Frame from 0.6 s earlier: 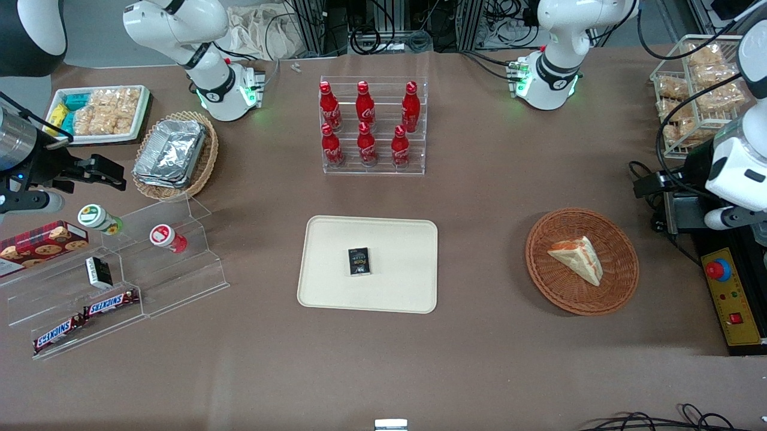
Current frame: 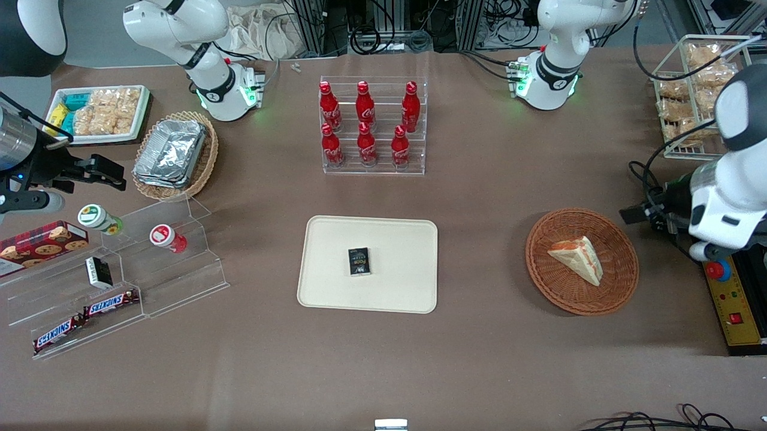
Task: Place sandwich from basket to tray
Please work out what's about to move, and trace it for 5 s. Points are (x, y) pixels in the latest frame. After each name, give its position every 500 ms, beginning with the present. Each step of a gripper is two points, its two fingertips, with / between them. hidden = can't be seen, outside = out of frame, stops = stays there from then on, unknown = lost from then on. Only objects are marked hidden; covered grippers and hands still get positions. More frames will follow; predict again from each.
wrapped triangular sandwich: (578, 259) (578, 259) (578, 259) (578, 259) (578, 259) (563, 257) (548, 256) (536, 255) hidden hidden (415, 278)
right gripper: (624, 221)/(621, 212) (610, 245)/(604, 236) (595, 266)/(588, 257) (585, 267)/(578, 258) (574, 268)/(568, 259) (558, 265)/(559, 257) (542, 262)/(550, 256) (521, 261)/(536, 256) (471, 268)/(487, 266) (421, 276)/(437, 275) (407, 270)/(426, 271)

